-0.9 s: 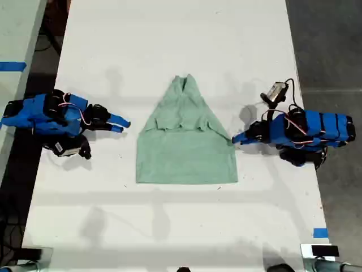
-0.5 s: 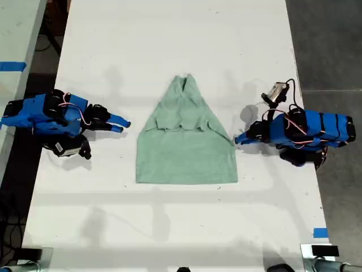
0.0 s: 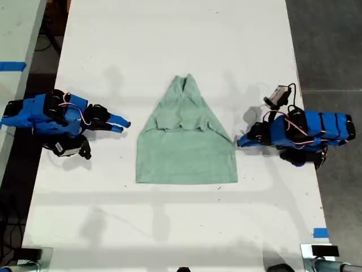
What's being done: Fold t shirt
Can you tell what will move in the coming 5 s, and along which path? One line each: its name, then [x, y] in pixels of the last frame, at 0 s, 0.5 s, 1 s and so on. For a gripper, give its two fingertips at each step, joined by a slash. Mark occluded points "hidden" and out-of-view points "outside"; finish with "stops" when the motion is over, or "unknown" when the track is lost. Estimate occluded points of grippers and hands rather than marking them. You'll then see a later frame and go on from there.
green t-shirt: [186, 141] [185, 141] [187, 142] [183, 142] [177, 141] stops
robot's right gripper: [241, 143]/[243, 144] [232, 155]/[239, 156] [229, 159]/[232, 160] [205, 152]/[207, 152] [184, 157]/[198, 155] [213, 140]/[214, 140] [242, 146]/[243, 146] stops

